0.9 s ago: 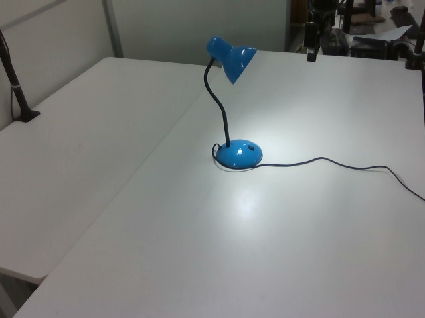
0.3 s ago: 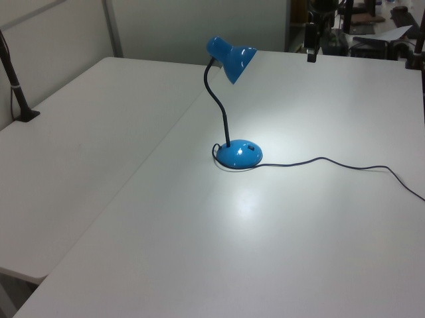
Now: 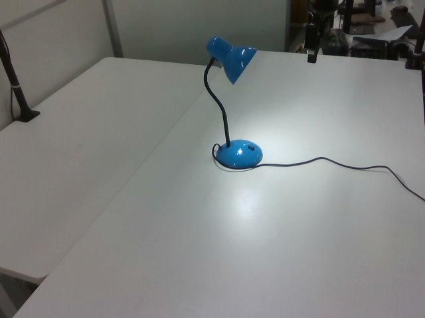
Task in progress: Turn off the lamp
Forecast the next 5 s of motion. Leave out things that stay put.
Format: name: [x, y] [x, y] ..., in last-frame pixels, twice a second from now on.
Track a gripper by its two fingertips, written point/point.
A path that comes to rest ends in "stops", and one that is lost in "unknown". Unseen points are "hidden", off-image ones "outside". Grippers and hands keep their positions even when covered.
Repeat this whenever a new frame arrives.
gripper: [323, 48]/[312, 62] [318, 59]/[316, 63] [315, 70]/[315, 70] [298, 103]/[298, 103] [281, 125]/[281, 125] [263, 141]/[263, 142] [256, 144]/[256, 144] [256, 145]/[256, 146] [255, 147]/[255, 148] stops

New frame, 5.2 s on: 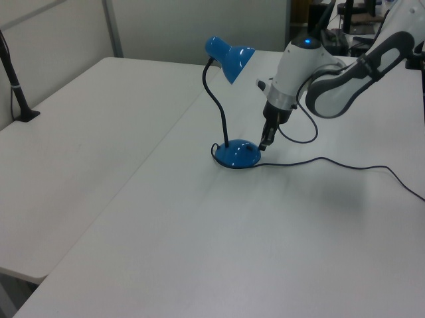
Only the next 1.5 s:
gripper: [261, 149]/[261, 149] [292, 112]/[292, 114] [306, 78]/[305, 83] [315, 58]/[310, 73]

